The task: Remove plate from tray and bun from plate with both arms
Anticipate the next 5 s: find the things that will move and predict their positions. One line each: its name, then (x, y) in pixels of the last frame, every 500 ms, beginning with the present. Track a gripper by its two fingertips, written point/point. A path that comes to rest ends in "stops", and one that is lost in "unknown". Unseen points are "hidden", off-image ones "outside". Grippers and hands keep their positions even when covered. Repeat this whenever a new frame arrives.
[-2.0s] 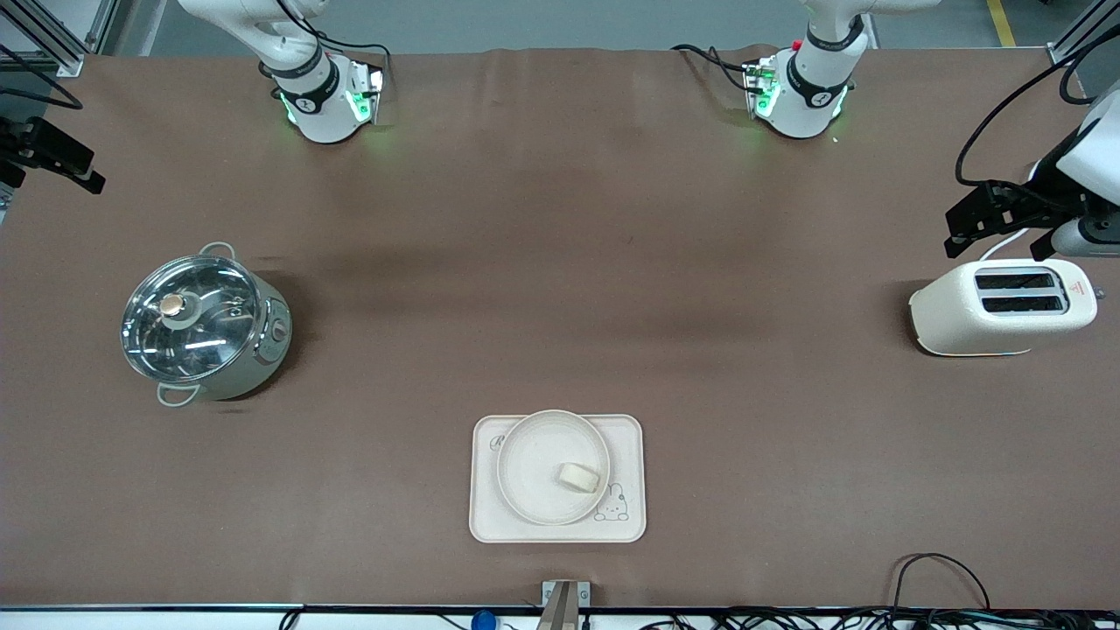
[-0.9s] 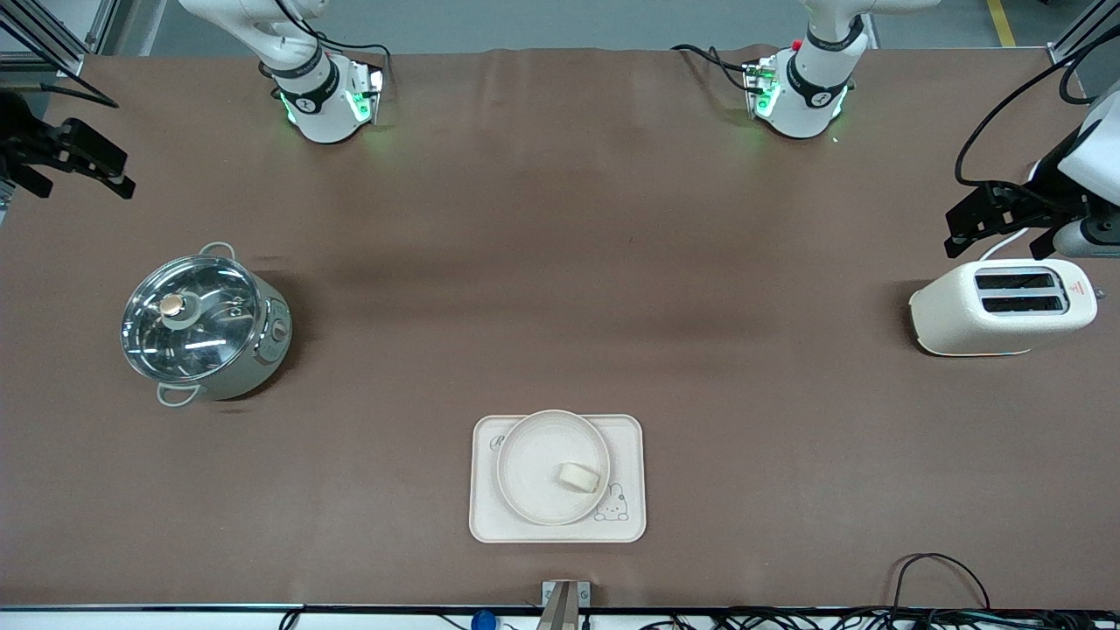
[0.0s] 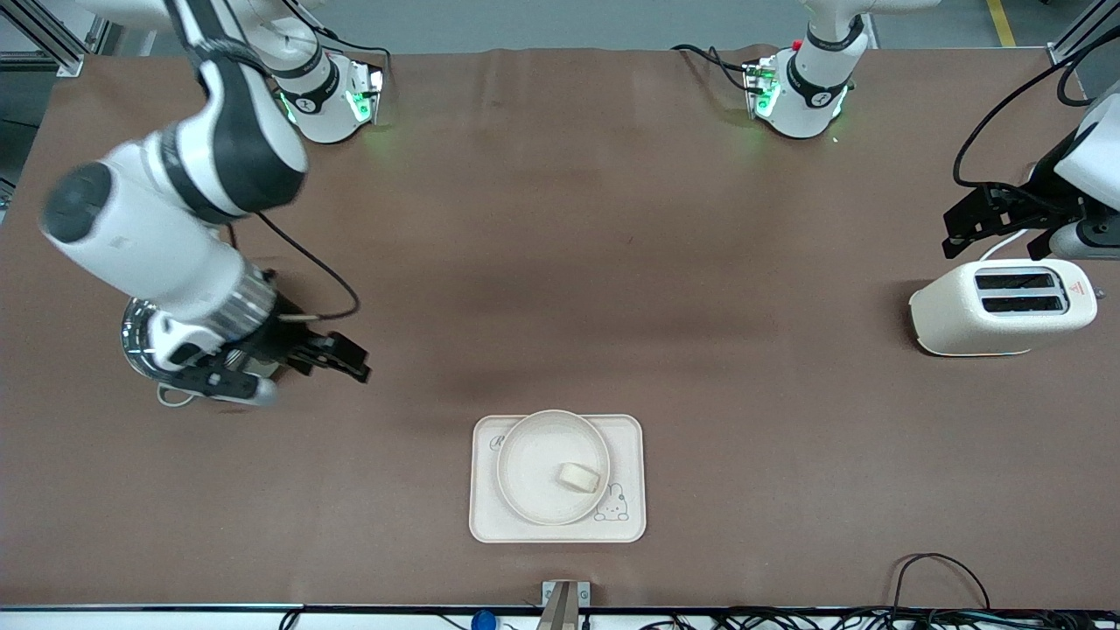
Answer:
round white plate: (553, 467) (553, 467) (553, 467) (553, 467) (553, 467) (550, 467) (556, 446) (564, 422) (570, 399) (568, 381) (565, 363)
small white bun: (579, 476) (579, 476) (579, 476) (579, 476) (579, 476) (575, 478) (580, 457) (587, 434) (593, 411) (591, 393) (589, 376)
robot's right gripper: (308, 368)/(361, 375) (392, 429)/(440, 437) (460, 437)/(507, 440) (477, 461)/(510, 462) (476, 471)/(501, 472) (490, 472)/(499, 472) (518, 473)/(521, 473) (525, 454)/(527, 454) (510, 399)/(512, 399) (508, 361)/(510, 361) (500, 356)/(522, 354)

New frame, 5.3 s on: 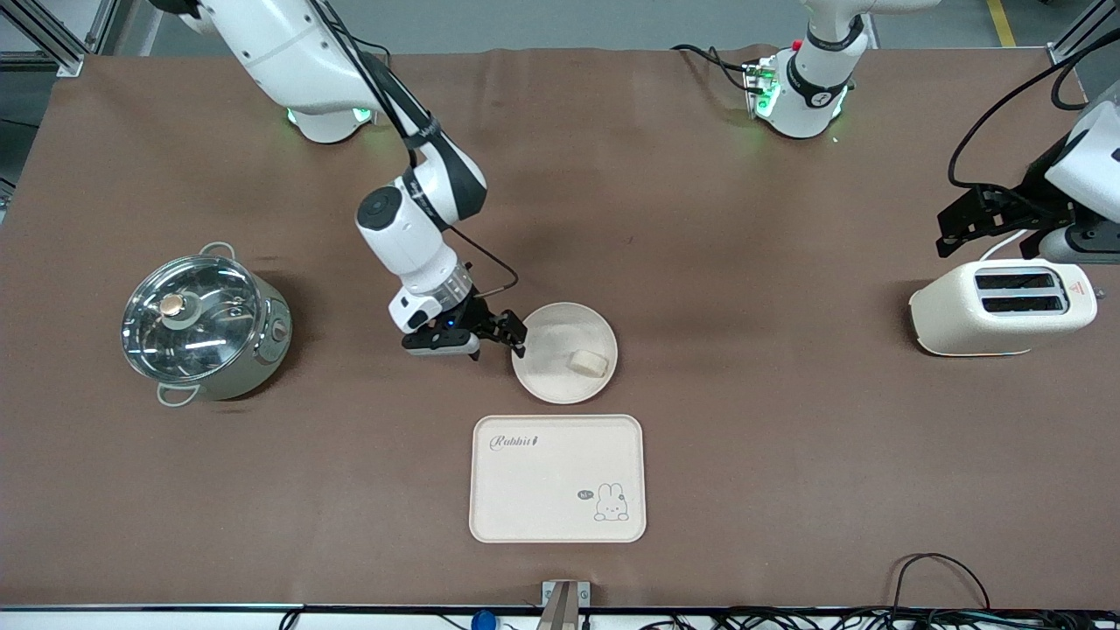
small white bun: (588, 364) (588, 364) (588, 364) hidden hidden hidden hidden hidden hidden (782, 399) (782, 399)
robot's left gripper: (941, 251)/(1018, 253) (734, 303)/(798, 303) (606, 354)/(659, 354) (557, 366)/(605, 367) (554, 365)/(600, 366) (571, 366)/(596, 367) (626, 387)/(633, 387) (753, 399)/(759, 400) (776, 401)/(792, 401) (778, 416)/(825, 415) (863, 387)/(928, 382)
robot's right gripper: (475, 355)/(517, 353) (367, 334)/(419, 332) (180, 267)/(242, 273) (51, 209)/(119, 220) (8, 196)/(87, 202) (32, 176)/(107, 181) (46, 180)/(121, 182) (55, 181)/(130, 182) (56, 181)/(131, 182) (64, 184)/(139, 184) (62, 188)/(138, 187)

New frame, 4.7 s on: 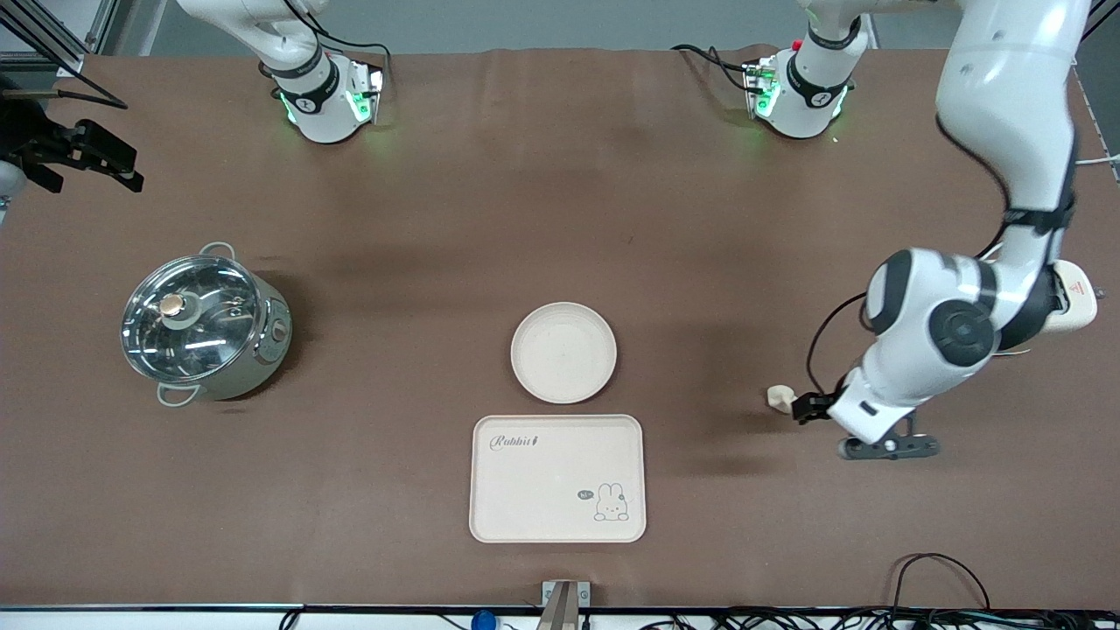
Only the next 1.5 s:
robot's left gripper: (802, 420)/(856, 418) (894, 344)/(966, 337) (950, 281)/(1028, 281) (961, 240)/(1040, 240)

